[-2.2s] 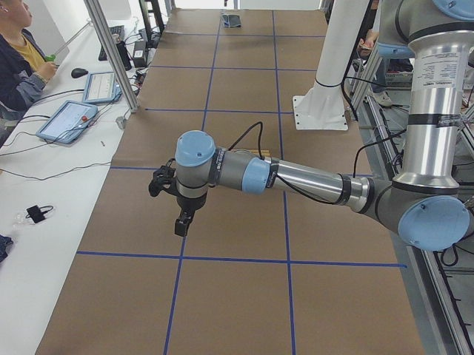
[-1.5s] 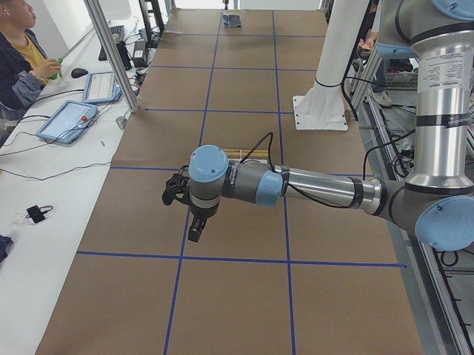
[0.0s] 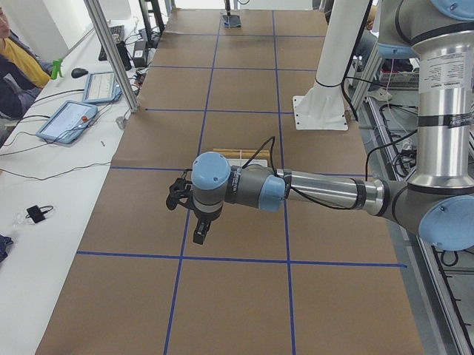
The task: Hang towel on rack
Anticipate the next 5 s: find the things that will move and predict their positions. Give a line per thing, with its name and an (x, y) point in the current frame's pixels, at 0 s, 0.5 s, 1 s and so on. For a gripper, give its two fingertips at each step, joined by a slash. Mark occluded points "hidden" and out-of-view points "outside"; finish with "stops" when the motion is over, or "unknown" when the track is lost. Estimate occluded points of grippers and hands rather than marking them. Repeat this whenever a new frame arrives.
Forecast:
grey and blue towel: (232, 21) (232, 21) (232, 21) (232, 21) (232, 21) (228, 19) (221, 17) (215, 15) (213, 21) (214, 31) hidden
robot's left gripper: (201, 238)/(211, 213) (201, 238)/(211, 213) (201, 238)/(211, 213) (201, 238)/(211, 212) (201, 238)/(211, 212) (201, 238)/(211, 212) (201, 236)/(210, 210) (201, 224)/(207, 198) (192, 192)/(193, 167) (184, 147)/(180, 125) (189, 119)/(182, 99)
robot's right gripper: (229, 18)/(227, 12) (228, 15)/(225, 10) (230, 20)/(227, 14) (232, 21)/(230, 16) (232, 22)/(230, 18) (232, 22)/(231, 20) (224, 18)/(224, 18) (213, 4)/(213, 4) (208, 5)/(208, 5) (208, 15)/(208, 15) (213, 27)/(214, 27)

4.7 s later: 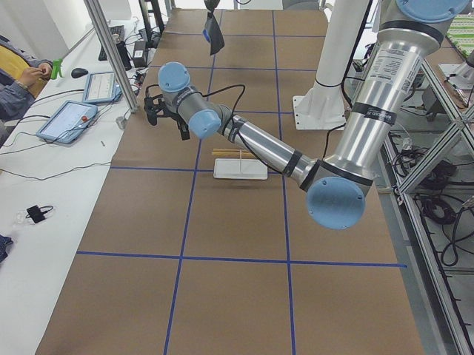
grey and blue towel: (214, 34) hidden hidden hidden hidden hidden (212, 53) (213, 54) (213, 55) hidden hidden
robot's left gripper: (185, 135)/(180, 114) (193, 109)/(184, 90) (208, 84)/(192, 70) (214, 76)/(197, 65) (222, 76)/(204, 68) (230, 75)/(213, 67) (229, 74)/(213, 66) (227, 73)/(215, 67) (222, 70)/(221, 70) (222, 69)/(222, 69) (223, 74)/(222, 74)
robot's right gripper: (210, 20)/(210, 20) (215, 30)/(215, 30) (216, 37)/(216, 37) (216, 42)/(216, 42) (210, 40)/(210, 40) (209, 40)/(209, 40) (211, 42)/(211, 42) (212, 42)/(212, 42) (212, 42)/(212, 42) (209, 41)/(211, 42) (209, 37)/(212, 39)

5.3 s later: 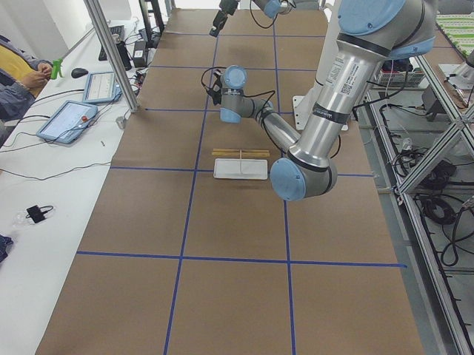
grey and blue towel: hidden hidden hidden (241, 155) (237, 156) (232, 158) (229, 158) stops
robot's left gripper: (224, 84)/(223, 84) (234, 118)/(234, 118) (230, 145)/(230, 145) (226, 156)/(226, 155) (227, 164)/(221, 153) (220, 179)/(209, 159) (200, 218)/(198, 192) (180, 258)/(187, 232) (183, 249)/(191, 223) (191, 244)/(200, 219) (193, 239)/(201, 214)
robot's right gripper: (210, 36)/(213, 37) (210, 35)/(214, 35) (211, 36)/(215, 35) (211, 36)/(215, 33) (212, 36)/(216, 33) (215, 31)/(219, 27) (225, 24)/(226, 18) (229, 17)/(228, 11) (235, 18)/(233, 12) (235, 16)/(232, 11) (231, 14)/(229, 9)

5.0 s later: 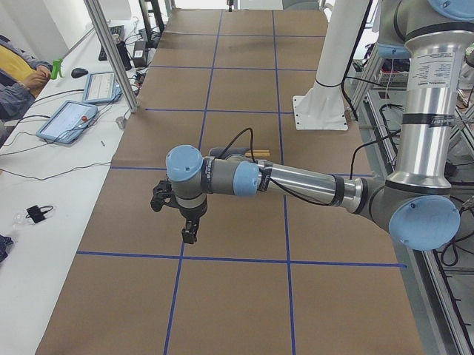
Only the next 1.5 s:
robot's left gripper: (193, 240)/(201, 215) (194, 237)/(202, 212) (192, 234)/(201, 210) (191, 228)/(201, 204)

